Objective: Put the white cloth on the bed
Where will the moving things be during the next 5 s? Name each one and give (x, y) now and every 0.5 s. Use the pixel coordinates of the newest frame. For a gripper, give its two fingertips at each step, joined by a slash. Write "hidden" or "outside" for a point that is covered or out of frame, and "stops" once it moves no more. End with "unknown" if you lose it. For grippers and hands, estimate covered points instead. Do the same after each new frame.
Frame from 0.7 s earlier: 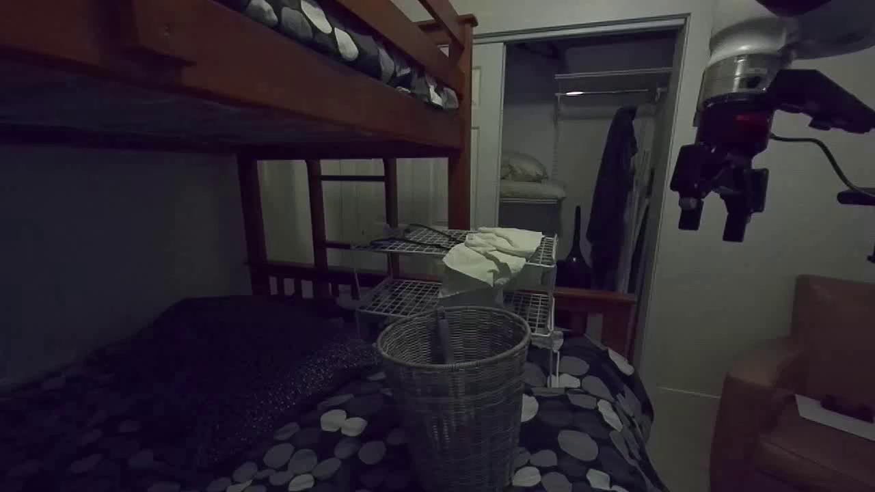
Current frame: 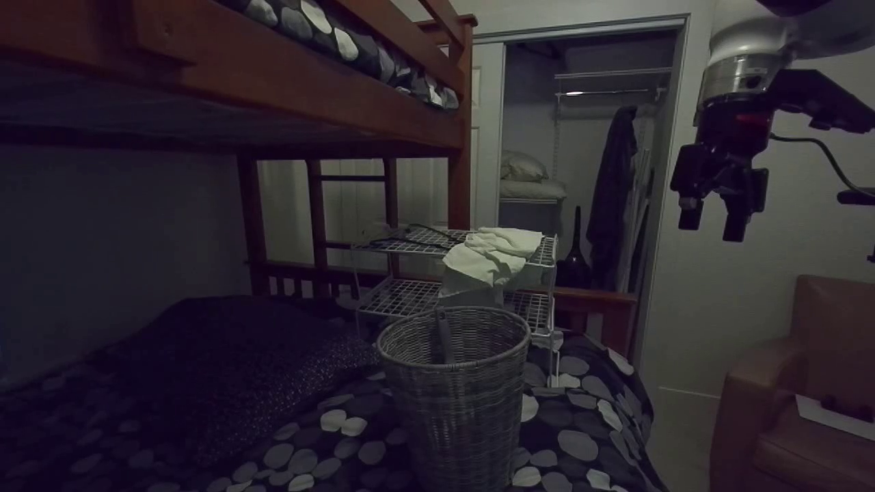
white cloth: (489, 261) (489, 261) (489, 261) (489, 261) (489, 261) (489, 261) (489, 261) (489, 261) (489, 261) (493, 251) (500, 227)
gripper: (731, 242)/(690, 232) (729, 242)/(688, 232) (644, 196)/(602, 182) (588, 203)/(551, 185) (590, 196)/(553, 176) (587, 209)/(552, 190) (570, 243)/(536, 227) (543, 249)/(519, 236) (524, 251)/(518, 248) (514, 220)/(514, 220) (513, 119)/(512, 119)

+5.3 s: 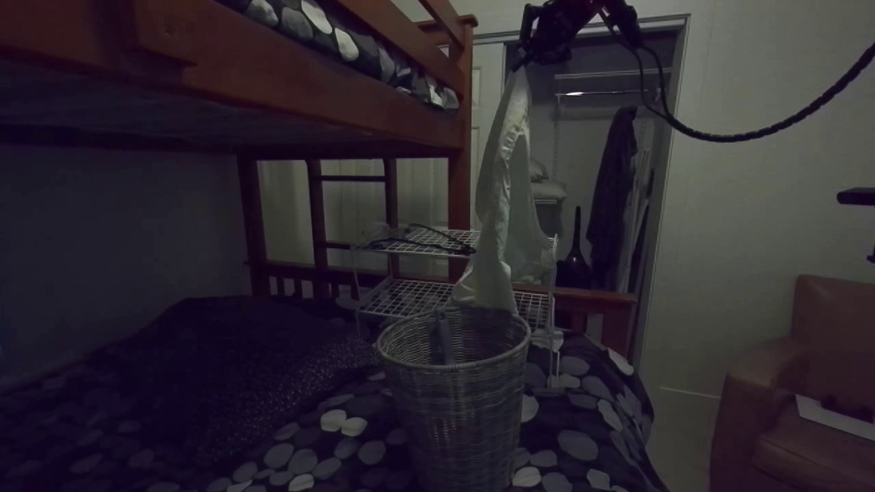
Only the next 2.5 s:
white cloth: (505, 208) (473, 192) (442, 177) (397, 236) (343, 345) (288, 454)
gripper: (514, 74)/(514, 73) (483, 60)/(482, 59) outside outside outside outside

